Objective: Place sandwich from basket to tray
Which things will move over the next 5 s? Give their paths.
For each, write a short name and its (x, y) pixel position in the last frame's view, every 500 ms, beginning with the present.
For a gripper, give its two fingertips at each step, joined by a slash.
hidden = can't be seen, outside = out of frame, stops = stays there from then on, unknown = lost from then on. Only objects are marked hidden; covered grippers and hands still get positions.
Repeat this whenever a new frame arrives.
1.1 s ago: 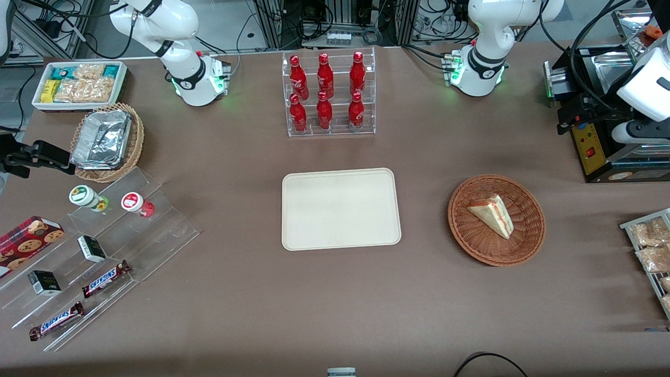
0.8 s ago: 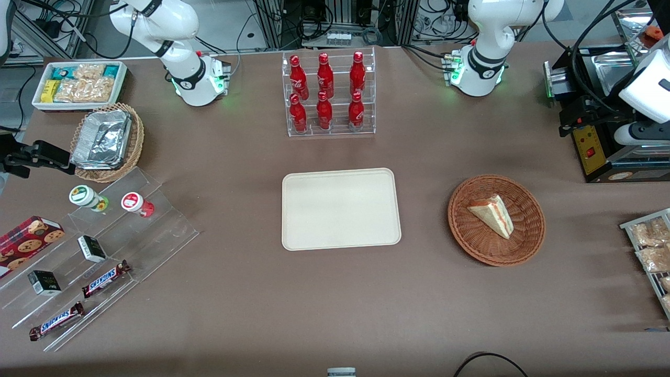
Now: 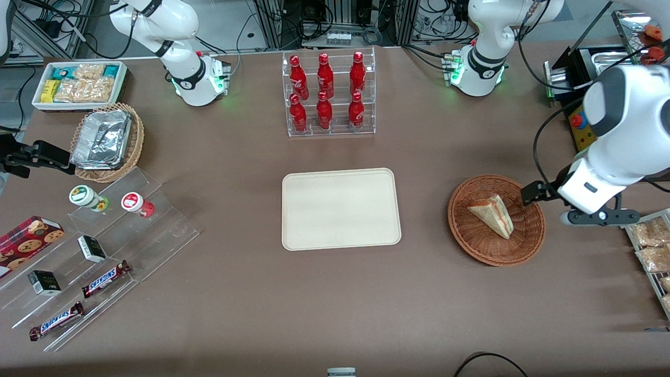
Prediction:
triangular sandwich: (493, 215) (493, 215) (493, 215) (493, 215) (493, 214) (488, 209) (447, 204) (380, 207) (338, 210) stops
gripper: (526, 202)/(563, 202) (509, 213)/(537, 200) (491, 219)/(512, 202) (484, 218)/(503, 201) (485, 216)/(496, 205) (495, 200)/(501, 195) (442, 192)/(448, 190) (365, 195)/(371, 194) (336, 198)/(341, 198) stops

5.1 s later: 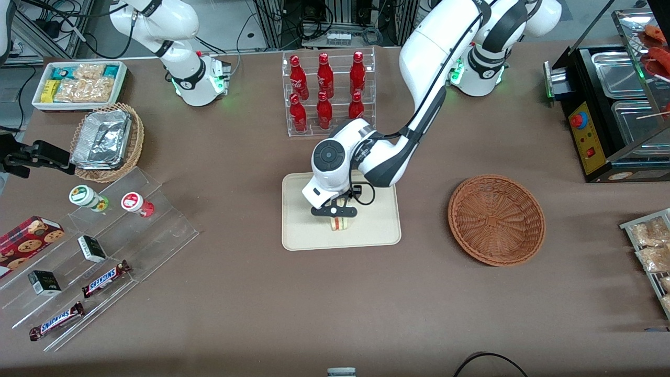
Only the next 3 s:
gripper: (330, 198)/(348, 198) (335, 197)/(366, 195) (402, 185)/(439, 175) (481, 164)/(524, 156) (542, 142)/(587, 138) (560, 130)/(605, 127) (572, 128)/(617, 124)

